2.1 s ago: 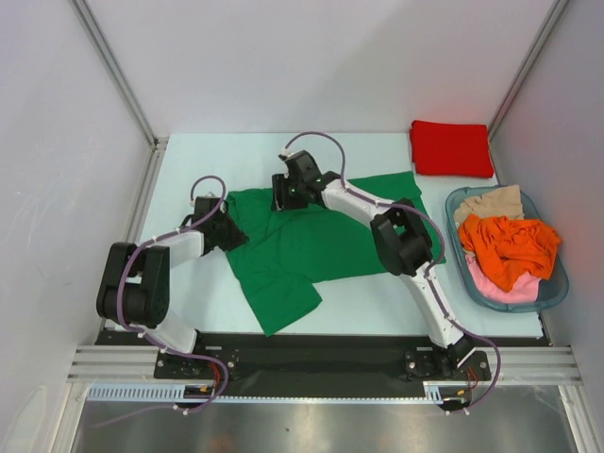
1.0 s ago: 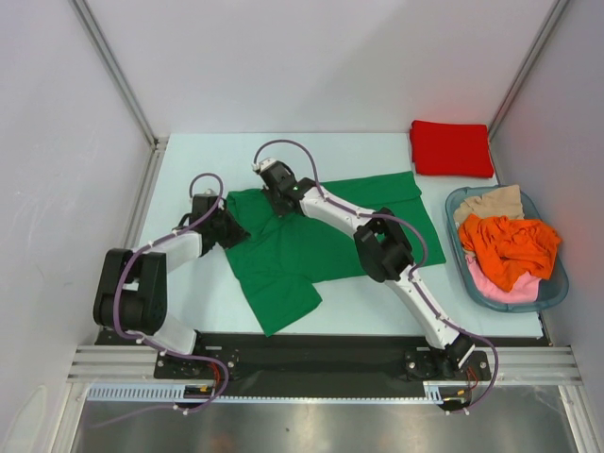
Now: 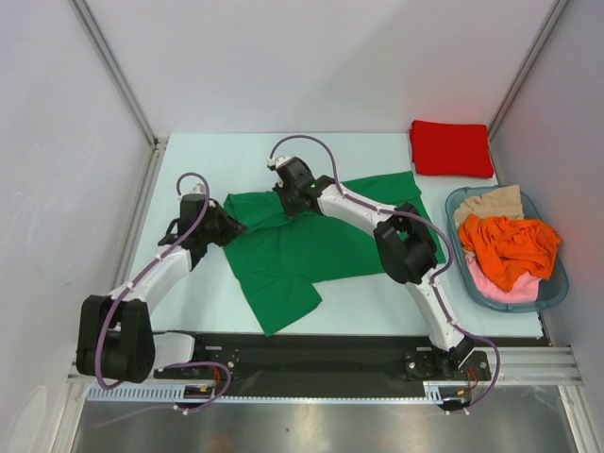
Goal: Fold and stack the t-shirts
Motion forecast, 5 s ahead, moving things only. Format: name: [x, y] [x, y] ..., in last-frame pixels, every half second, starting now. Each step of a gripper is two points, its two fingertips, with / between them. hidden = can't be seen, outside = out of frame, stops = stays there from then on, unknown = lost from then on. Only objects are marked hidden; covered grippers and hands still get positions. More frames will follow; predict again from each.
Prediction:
green t-shirt: [326, 240] [326, 240] [326, 240] [326, 240] [326, 240] [326, 240] [325, 240] [324, 239] [320, 237] [310, 234] [302, 232]
robot's left gripper: [246, 228]/[246, 228] [248, 235]/[248, 235] [241, 244]/[250, 237] [220, 198]/[239, 189] [220, 196]/[237, 190] [226, 201]/[239, 195] [230, 201]/[230, 201] [226, 200]/[226, 200] [223, 200]/[223, 200] [209, 186]/[209, 186] [209, 189]/[209, 189]
robot's right gripper: [290, 210]/[290, 210] [292, 214]/[292, 214] [299, 225]/[305, 223] [330, 194]/[341, 193] [318, 192]/[322, 192] [343, 174]/[348, 175] [305, 191]/[307, 191] [289, 220]/[289, 220] [287, 234]/[288, 234] [306, 229]/[307, 229] [370, 159]/[372, 159]

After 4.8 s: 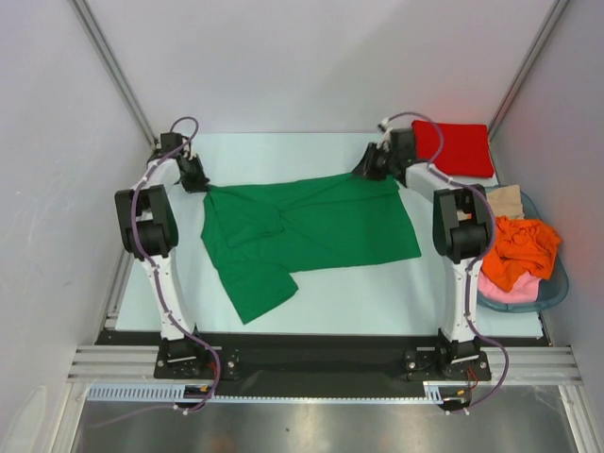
robot's left gripper: [209, 189]/[209, 189] [208, 187]/[208, 187] [208, 187]/[208, 187] [208, 187]/[208, 187] [194, 189]/[208, 181] [198, 180]/[216, 170] [242, 218]/[257, 212] [242, 214]/[257, 208] [240, 214]/[255, 208] [224, 259]/[239, 249] [221, 291]/[235, 280]
robot's right gripper: [351, 175]/[354, 175] [378, 169]/[384, 171] [385, 170]/[390, 172] [388, 168]/[388, 169] [394, 164]/[400, 167] [398, 171]/[407, 176] [392, 185]/[400, 191] [395, 188]/[395, 188] [397, 189]/[398, 190] [408, 190]/[419, 195] [396, 222]/[407, 225]

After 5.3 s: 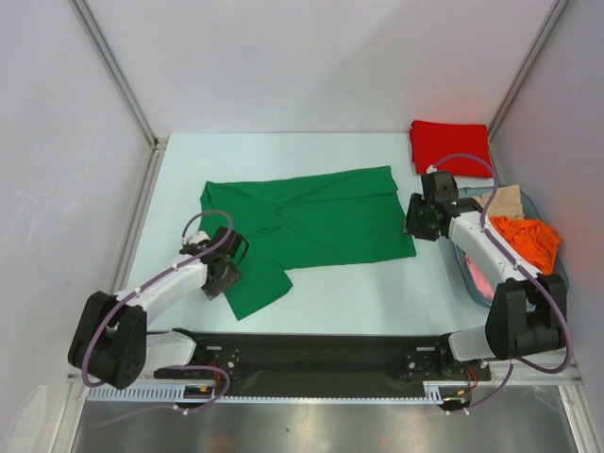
green t-shirt: [298, 229] [298, 229] [298, 229] [298, 229] [298, 228] [299, 224] [302, 212] [301, 207] stops
robot's left gripper: [217, 292]/[231, 282] [225, 286]/[225, 286] [228, 282]/[228, 282] [227, 278]/[227, 278] [226, 272]/[226, 272] [225, 265]/[225, 265] [214, 230]/[214, 230] [217, 219]/[217, 219] [215, 215]/[215, 215] [217, 213]/[217, 213] [220, 205]/[220, 205]
robot's right gripper: [405, 232]/[416, 235] [417, 238]/[427, 242] [412, 259]/[418, 263] [406, 253]/[414, 259] [410, 255]/[410, 255] [407, 243]/[407, 243] [405, 215]/[405, 215] [401, 200]/[401, 200] [399, 196]/[399, 196] stops

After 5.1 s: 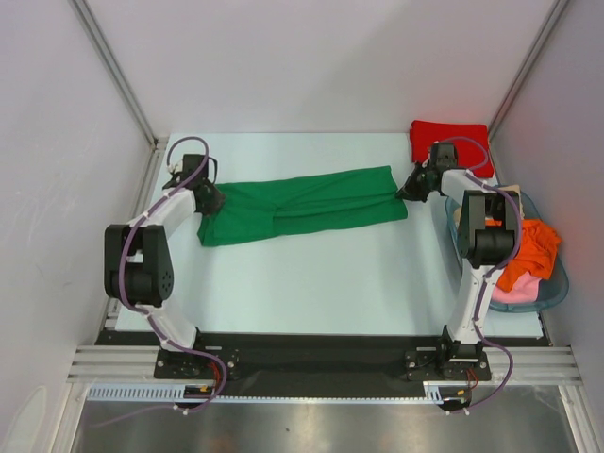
robot's left gripper: [219, 207]/[219, 207] [217, 210]/[221, 206] [206, 205]/[216, 197] [240, 217]/[245, 213] [244, 207]/[249, 203] [222, 206]/[228, 201] [206, 227]/[213, 220] [212, 233]/[218, 228] [216, 233]/[220, 229] [223, 228]/[223, 228] [221, 227]/[223, 224]
robot's right gripper: [398, 196]/[398, 196] [397, 193]/[398, 194] [390, 178]/[396, 180] [295, 221]/[295, 221] [286, 215]/[286, 215] [284, 212]/[284, 212] [287, 206]/[289, 207] [273, 218]/[277, 219] stops

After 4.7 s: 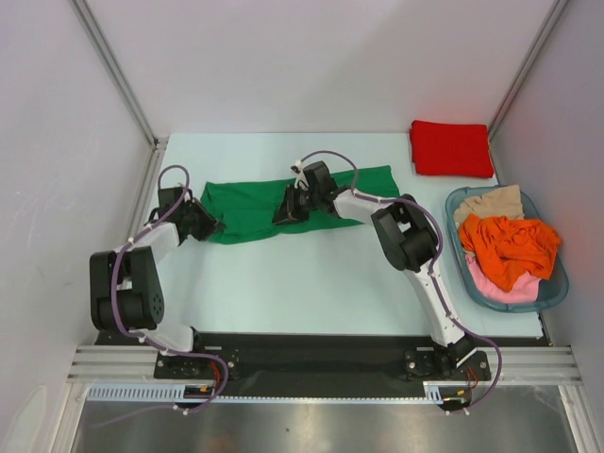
robot's left gripper: [224, 226]/[224, 226] [220, 229]/[224, 225] [216, 235]/[223, 228] [218, 234]/[222, 230] [222, 230]/[223, 229] [222, 226]/[222, 226] [223, 197]/[223, 197] [224, 200]/[224, 200] [222, 211]/[222, 211] [218, 230]/[220, 228] [225, 217]/[229, 214]
robot's right gripper: [273, 223]/[275, 223] [275, 219]/[276, 220] [274, 218]/[275, 219] [274, 216]/[275, 216] [273, 216]/[276, 217] [273, 220]/[273, 220] [274, 198]/[274, 198] [277, 203]/[277, 203] [278, 209]/[278, 209] [280, 215]/[281, 216] [272, 210]/[274, 210]

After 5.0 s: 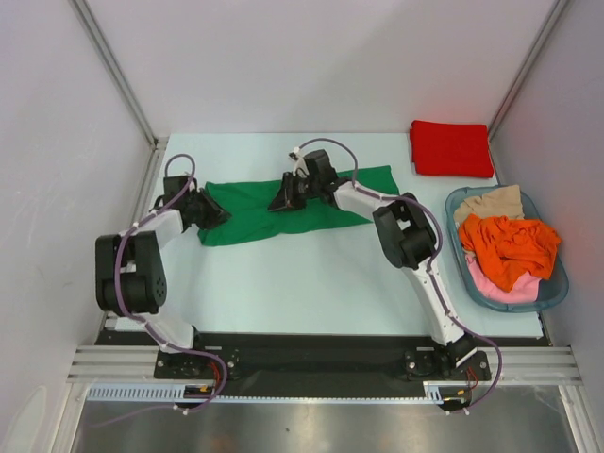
green t-shirt: [300, 206] [300, 206] [300, 205] [300, 204] [300, 203] [299, 199] [293, 195] [285, 191] [277, 187] stops
robot's left gripper: [227, 219]/[230, 215] [228, 217]/[231, 214] [223, 215]/[227, 211] [206, 218]/[217, 207] [211, 256]/[221, 240] [205, 230]/[205, 230] [191, 185]/[191, 185] [177, 190]/[187, 177] [280, 248]/[292, 236] [332, 247]/[341, 236] [343, 242]/[350, 230]
robot's right gripper: [269, 210]/[271, 210] [265, 209]/[266, 210] [272, 199]/[273, 200] [286, 181]/[291, 184] [345, 210]/[353, 212] [353, 217]/[359, 218] [364, 193]/[370, 194] [371, 210]/[380, 213] [375, 203]/[384, 207] [378, 205]/[387, 208] [376, 208]/[384, 212]

